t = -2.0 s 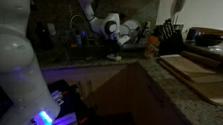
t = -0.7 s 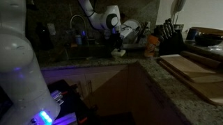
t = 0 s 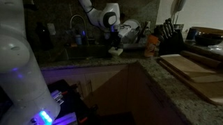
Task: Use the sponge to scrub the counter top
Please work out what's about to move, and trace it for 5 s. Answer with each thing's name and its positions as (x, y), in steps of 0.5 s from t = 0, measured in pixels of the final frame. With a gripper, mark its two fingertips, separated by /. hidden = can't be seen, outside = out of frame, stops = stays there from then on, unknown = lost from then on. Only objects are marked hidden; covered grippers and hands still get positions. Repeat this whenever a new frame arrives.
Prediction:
pale yellow sponge: (116, 51) (104, 54) (99, 60) (88, 60) (80, 59) (91, 59) (107, 58) (107, 58) (98, 59) (85, 60) (75, 63)
gripper: (117, 49)/(117, 50) (104, 52)/(104, 52) (100, 59)/(100, 60) (92, 58)/(92, 59) (77, 57)/(77, 57) (90, 58)/(90, 58) (109, 57)/(109, 57) (109, 57)/(109, 57) (100, 58)/(100, 58) (85, 58)/(85, 58) (78, 61)/(78, 61)

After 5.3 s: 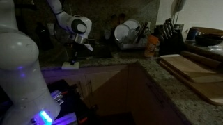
pale yellow sponge: (71, 66) (75, 62) (93, 60) (105, 59) (107, 59) (96, 60) (88, 60) (95, 60) (105, 59) (107, 59) (108, 60)
gripper: (72, 64)/(72, 64) (76, 61)/(76, 61) (94, 60)/(94, 60) (107, 58)/(107, 58) (110, 58)/(110, 58) (96, 59)/(96, 59) (87, 60)/(87, 60) (97, 60)/(97, 60) (106, 58)/(106, 59) (109, 57)/(108, 59) (110, 54)/(109, 57)

